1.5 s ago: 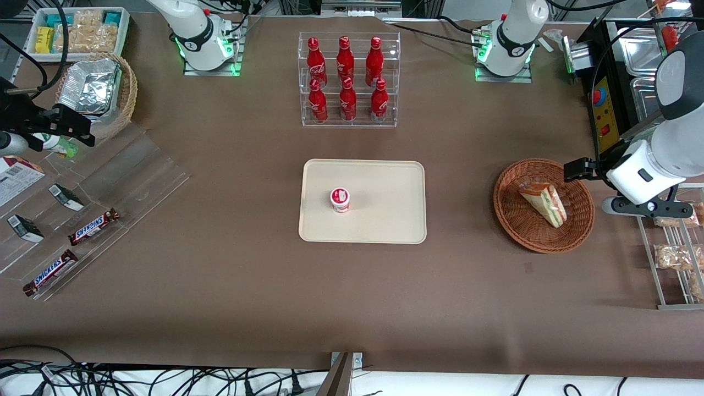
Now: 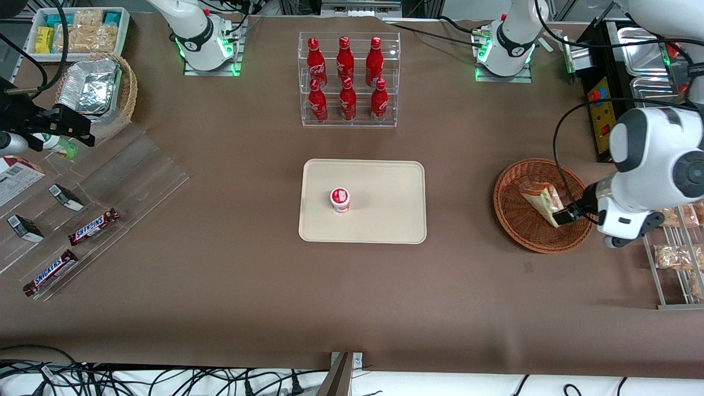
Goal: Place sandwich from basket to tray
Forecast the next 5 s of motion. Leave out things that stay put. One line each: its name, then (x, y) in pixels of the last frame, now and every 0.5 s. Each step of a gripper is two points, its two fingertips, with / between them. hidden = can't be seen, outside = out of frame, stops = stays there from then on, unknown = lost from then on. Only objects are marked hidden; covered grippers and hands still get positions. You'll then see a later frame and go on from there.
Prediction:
wrapped triangular sandwich: (544, 204) (544, 204) (544, 204) (544, 204) (544, 204) (544, 204) (546, 205) (553, 210) (535, 207) (481, 198) (424, 196)
gripper: (556, 216)/(585, 199) (547, 209)/(573, 190) (539, 206)/(562, 186) (533, 205)/(554, 185) (533, 205)/(553, 187) (535, 206)/(555, 189) (540, 203)/(549, 195) (547, 206)/(556, 199) (536, 199)/(548, 193) (471, 181)/(486, 178) (408, 183)/(421, 182)

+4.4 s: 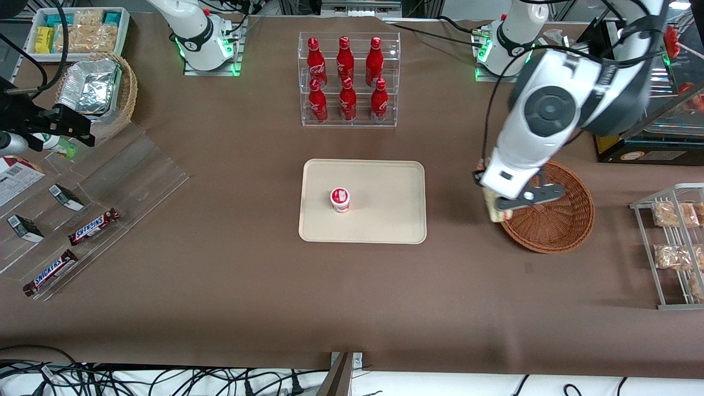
wrapped triangular sandwich: (497, 199) (427, 195) (414, 199) (402, 202) (396, 204) stops
gripper: (490, 185)/(505, 181) (416, 181)/(430, 180) (392, 191)/(405, 189) (389, 194)/(401, 193) (389, 194)/(400, 193) (386, 194)/(397, 193) (387, 195)/(399, 194) (385, 195)/(401, 193) (382, 195)/(412, 189) (397, 198)/(429, 187) (453, 192)/(492, 183)

